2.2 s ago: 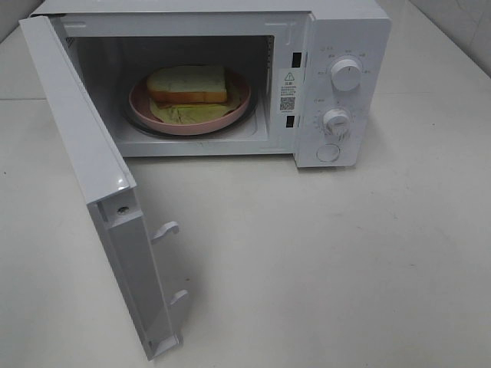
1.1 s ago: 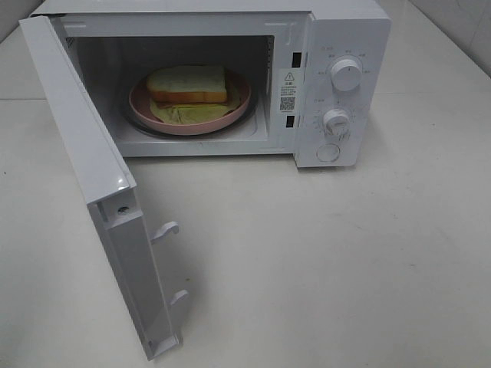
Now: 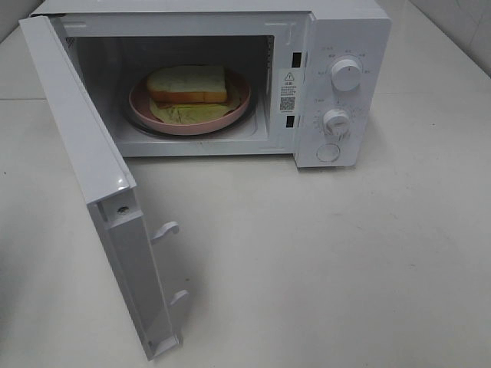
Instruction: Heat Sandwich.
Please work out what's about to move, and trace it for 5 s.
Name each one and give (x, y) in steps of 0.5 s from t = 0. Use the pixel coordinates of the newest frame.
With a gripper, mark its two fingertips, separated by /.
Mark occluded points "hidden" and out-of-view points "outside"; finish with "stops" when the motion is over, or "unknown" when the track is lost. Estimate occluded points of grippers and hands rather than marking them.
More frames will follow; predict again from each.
white microwave door: (95, 178) (95, 178) (95, 178) (122, 166) (163, 133) (174, 109) (176, 100) (176, 98) (176, 96) stops
left gripper: outside outside (18, 132)/(21, 140) (71, 128)/(74, 136) (137, 115)/(141, 122) (202, 91)/(205, 97) (241, 77)/(245, 82) (260, 68)/(263, 73) (276, 64)/(280, 68) (281, 61)/(285, 65) (274, 66)/(286, 73)

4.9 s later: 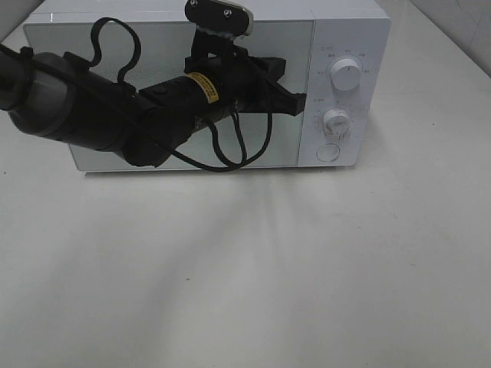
left gripper: (281, 61)/(285, 66) (246, 85)/(292, 102) (209, 110)/(283, 135) (160, 144)/(212, 158) (130, 165)/(169, 173) outside outside outside outside outside outside

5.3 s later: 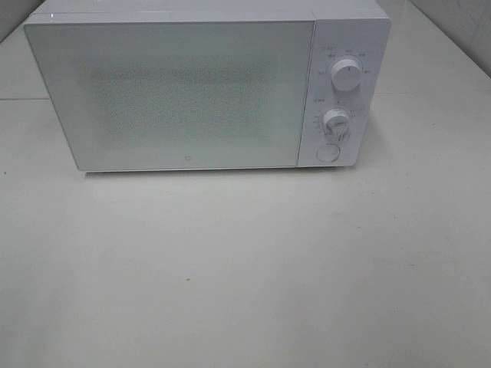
right gripper: outside outside outside outside outside outside outside (456, 98)/(480, 84) (414, 108)/(453, 102) (385, 119)/(445, 118) (362, 155)/(430, 155)

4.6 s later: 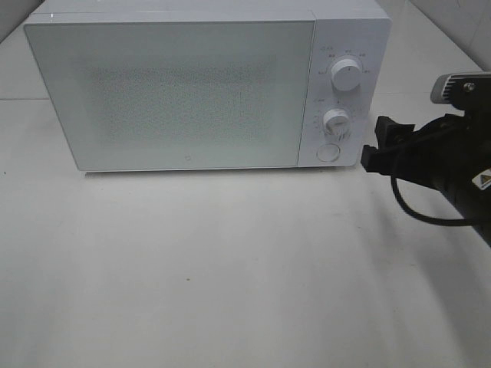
right gripper: (381, 120)/(445, 120) (357, 163)/(426, 163) (353, 160)/(422, 160) (333, 148)/(399, 148) (335, 116)/(391, 117) (322, 114)/(372, 115) (309, 118)/(360, 118) (311, 118)/(356, 118) (318, 117)/(351, 119) (324, 116)/(346, 121) (327, 114)/(344, 126)

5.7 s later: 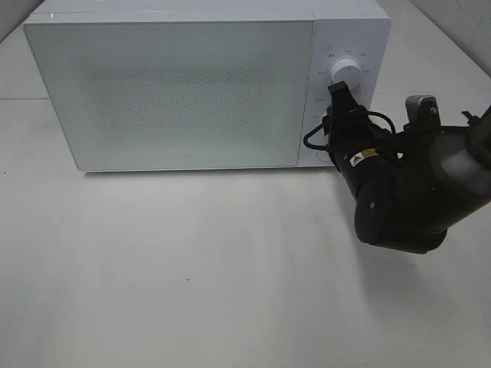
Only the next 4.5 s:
right gripper: (331, 111)/(341, 132) (340, 110)/(333, 133) (342, 110)/(331, 133) (342, 107)/(331, 136) (342, 102)/(328, 146) (337, 107)/(326, 165) (326, 129)/(337, 182) (326, 153)/(365, 190) (341, 202)/(389, 182) (347, 221)/(381, 182)

